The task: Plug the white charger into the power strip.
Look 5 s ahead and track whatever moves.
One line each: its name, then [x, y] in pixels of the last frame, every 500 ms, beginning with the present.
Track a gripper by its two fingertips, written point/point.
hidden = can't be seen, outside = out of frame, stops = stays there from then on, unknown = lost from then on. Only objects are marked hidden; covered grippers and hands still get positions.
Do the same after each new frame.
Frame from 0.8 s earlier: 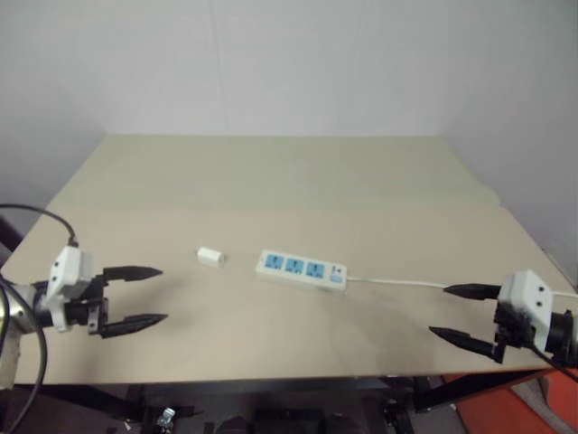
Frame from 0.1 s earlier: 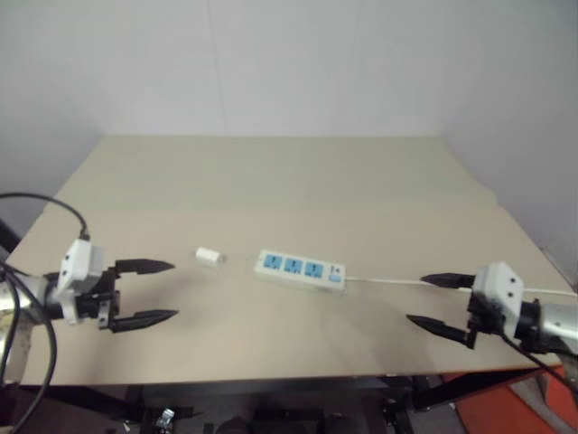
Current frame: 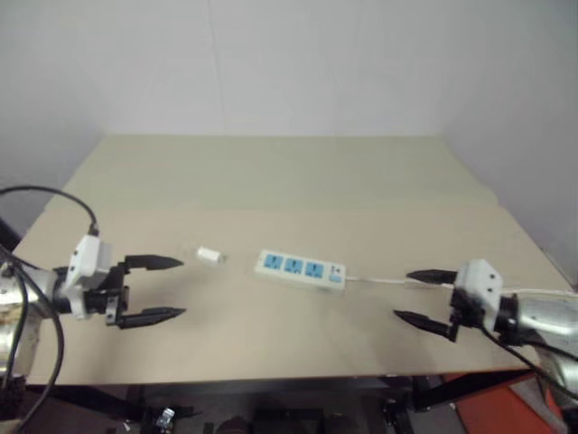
white charger: [210, 258] [210, 258] [210, 258] [210, 258] [208, 258] [205, 259] [204, 259] [206, 261] [210, 258] [242, 214] [280, 223]
white power strip with blue sockets: [301, 271] [301, 271] [301, 271] [300, 269] [295, 281] [290, 287] [288, 285] stops
left gripper: [184, 263]/[187, 310] [196, 263]/[198, 310] [208, 264]/[210, 310] [218, 254]/[219, 300] [234, 229]/[223, 269] [230, 232]/[208, 262] [219, 248]/[200, 274] [215, 254]/[204, 276] [217, 254]/[211, 269] [252, 203]/[249, 218] [288, 207]/[288, 221]
right gripper: [406, 275]/[393, 311] [376, 271]/[365, 304] [346, 267]/[338, 297] [334, 267]/[326, 293] [333, 275]/[326, 304] [328, 278]/[323, 308] [325, 276]/[321, 307] stops

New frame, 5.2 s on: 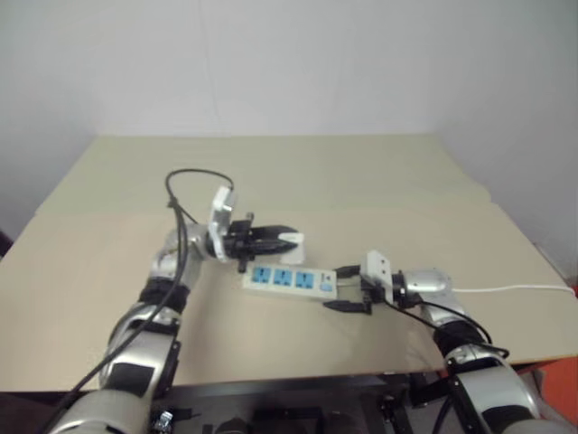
white charger: [292, 249] [301, 262] [304, 270] [305, 274] [304, 276] [303, 278] [304, 281] [306, 282] [306, 279] [309, 278] [313, 278]
left gripper: [299, 231]/[299, 245] [307, 246]/[308, 258] [312, 255]/[312, 267] [313, 260]/[313, 272] [311, 262]/[311, 275] [310, 265]/[310, 278] [304, 266]/[304, 286] [294, 263]/[293, 298] [243, 249]/[243, 286] [178, 244]/[180, 286] [155, 250]/[157, 295]
right gripper: [327, 273]/[322, 304] [326, 273]/[322, 304] [326, 273]/[322, 304] [326, 273]/[321, 304] [326, 274]/[321, 304] [326, 275]/[320, 305] [326, 276]/[320, 307] [328, 278]/[322, 307] [348, 278]/[345, 313] [391, 278]/[393, 316] [409, 276]/[413, 316]

